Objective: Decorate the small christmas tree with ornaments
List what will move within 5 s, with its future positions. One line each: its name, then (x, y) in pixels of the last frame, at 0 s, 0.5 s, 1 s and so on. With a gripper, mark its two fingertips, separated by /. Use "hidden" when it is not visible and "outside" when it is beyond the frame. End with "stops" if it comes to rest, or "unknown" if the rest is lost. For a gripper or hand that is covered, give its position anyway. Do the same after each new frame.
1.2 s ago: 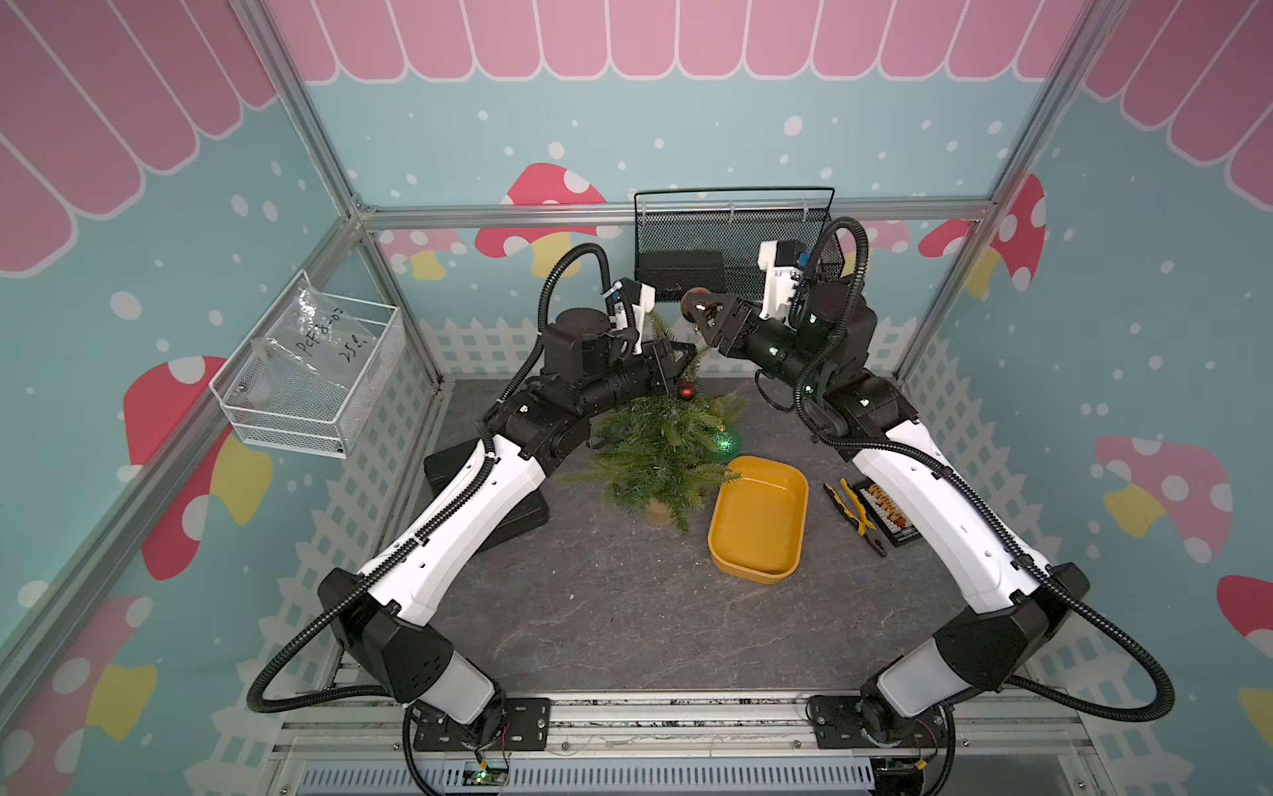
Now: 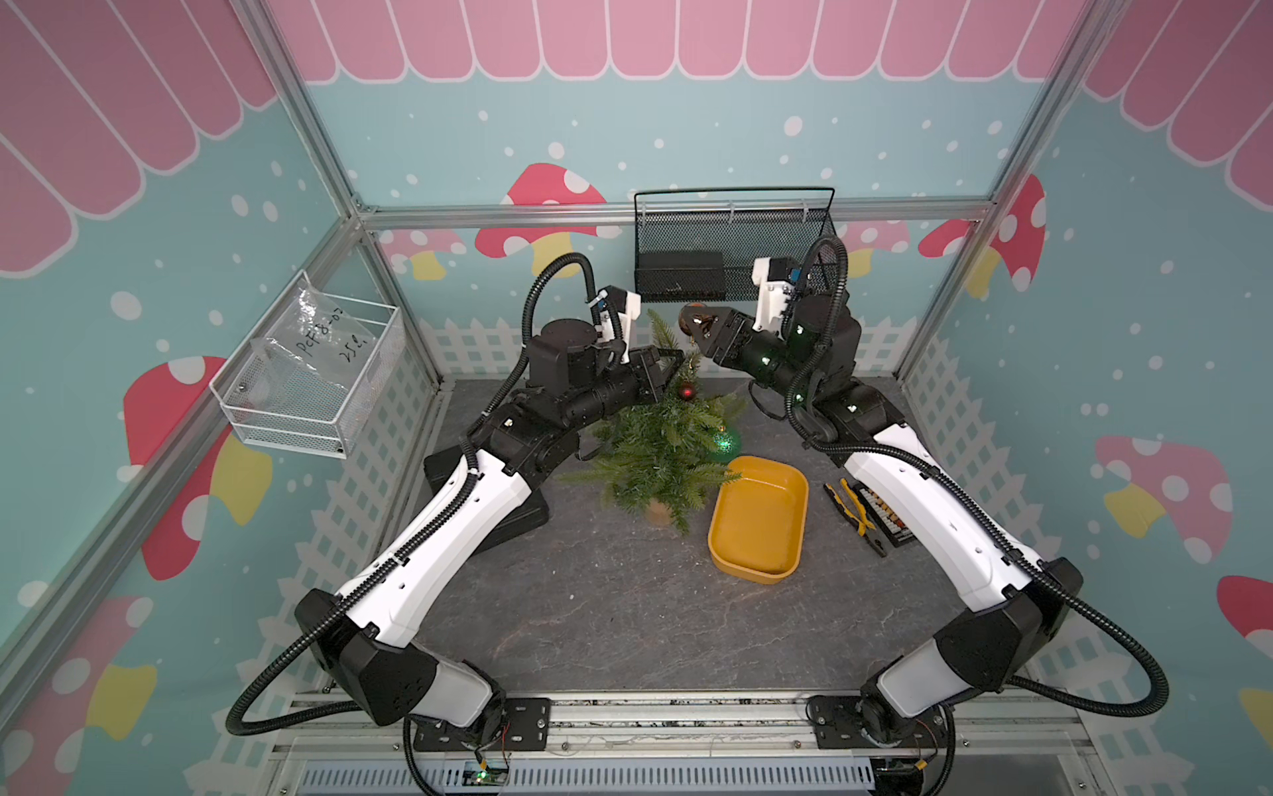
bronze ball ornament: (694, 320) (698, 324) (704, 326) (702, 322) (703, 318) (695, 324) (694, 326) (702, 330) (710, 350) (712, 384) (714, 384)
robot's right gripper: (686, 311)/(704, 317) (688, 315)/(706, 322) (696, 317)/(714, 324) (696, 314)/(713, 321) (697, 308)/(713, 314) (687, 317)/(703, 323) (685, 319)/(702, 326) (698, 320)/(715, 328) (706, 332)/(721, 340) (714, 331)/(733, 343) (749, 346)/(769, 357)

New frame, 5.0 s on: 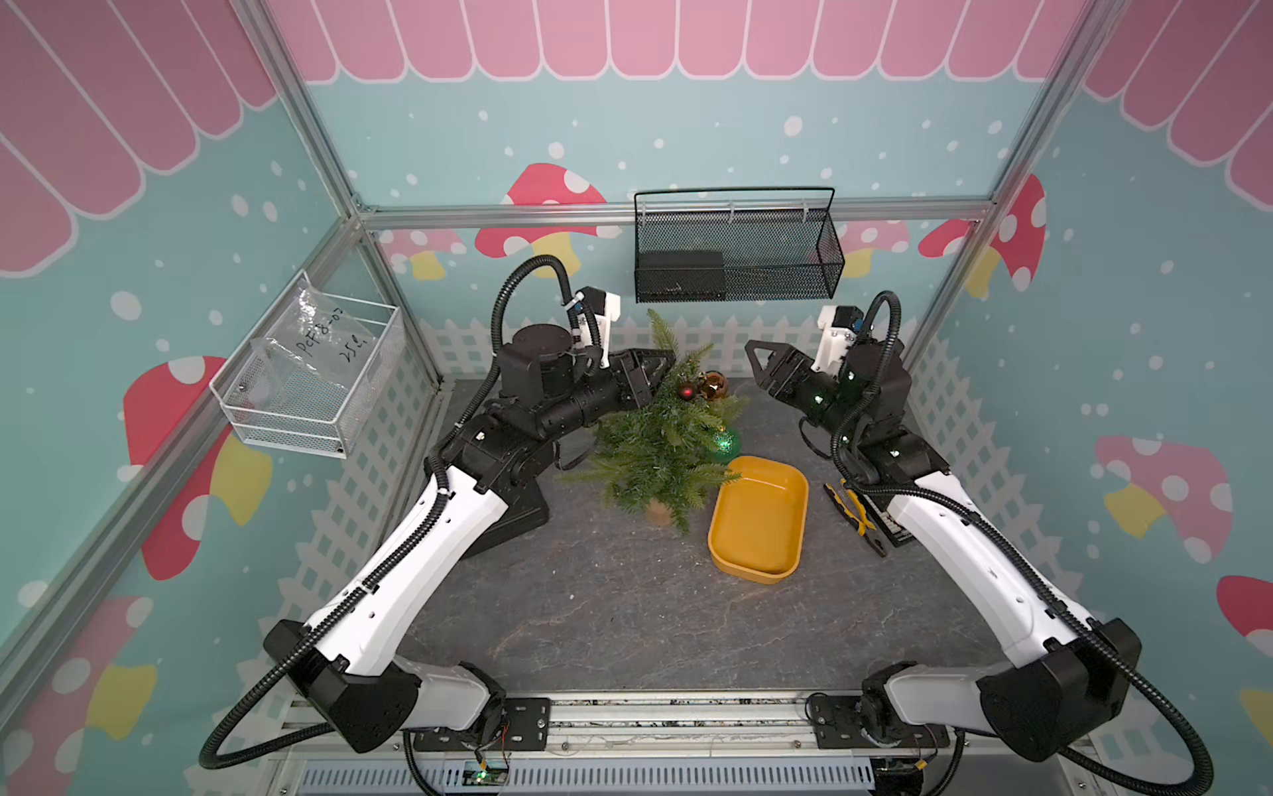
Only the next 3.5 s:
robot's left gripper: (660, 358)/(673, 356) (644, 398)/(662, 396) (615, 460)/(649, 457) (559, 531)/(599, 526) (493, 504)/(542, 489) (466, 489)/(513, 474) (480, 481)/(527, 471) (479, 479)/(527, 469)
robot's right gripper: (748, 344)/(769, 355) (747, 398)/(773, 402) (744, 467)/(783, 461) (779, 523)/(827, 522) (864, 486)/(919, 511) (908, 497)/(956, 531) (899, 494)/(952, 523) (895, 487)/(949, 513)

